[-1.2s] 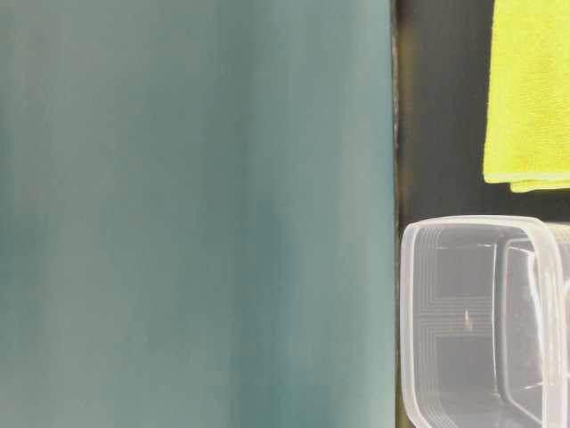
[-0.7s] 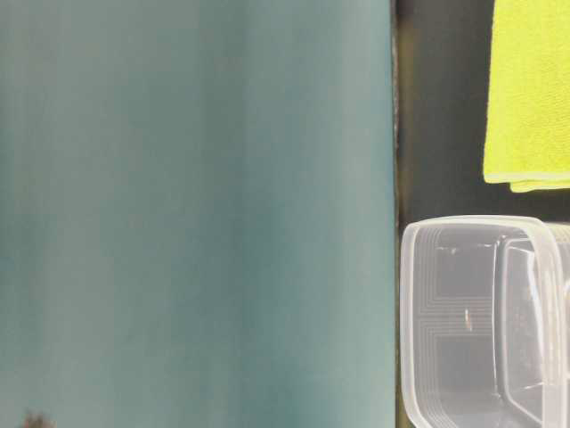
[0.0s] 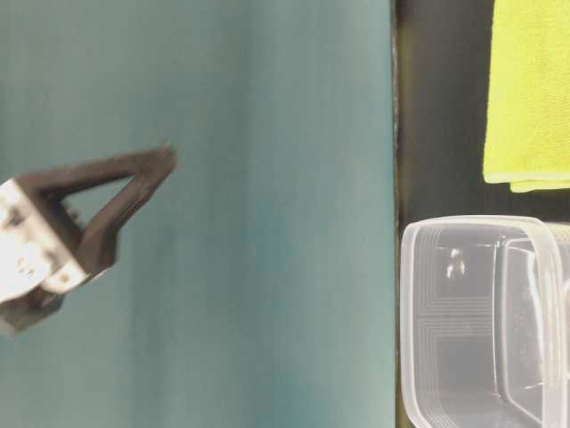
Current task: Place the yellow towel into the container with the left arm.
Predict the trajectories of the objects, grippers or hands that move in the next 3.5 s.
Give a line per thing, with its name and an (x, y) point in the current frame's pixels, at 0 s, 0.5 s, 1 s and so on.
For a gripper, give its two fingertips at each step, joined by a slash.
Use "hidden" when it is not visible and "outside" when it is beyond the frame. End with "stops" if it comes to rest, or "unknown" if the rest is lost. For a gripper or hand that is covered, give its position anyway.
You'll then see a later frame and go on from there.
yellow towel: (532, 93) (532, 93) (532, 93) (545, 82) (323, 123) (203, 176) (260, 245) (317, 314)
black robot gripper: (168, 147)/(175, 158) (380, 73)/(381, 84) (567, 56)/(567, 72) (568, 49)/(568, 61) (322, 128)/(322, 137) (185, 203)/(184, 211) (242, 267)/(241, 276) (298, 331)/(298, 341)

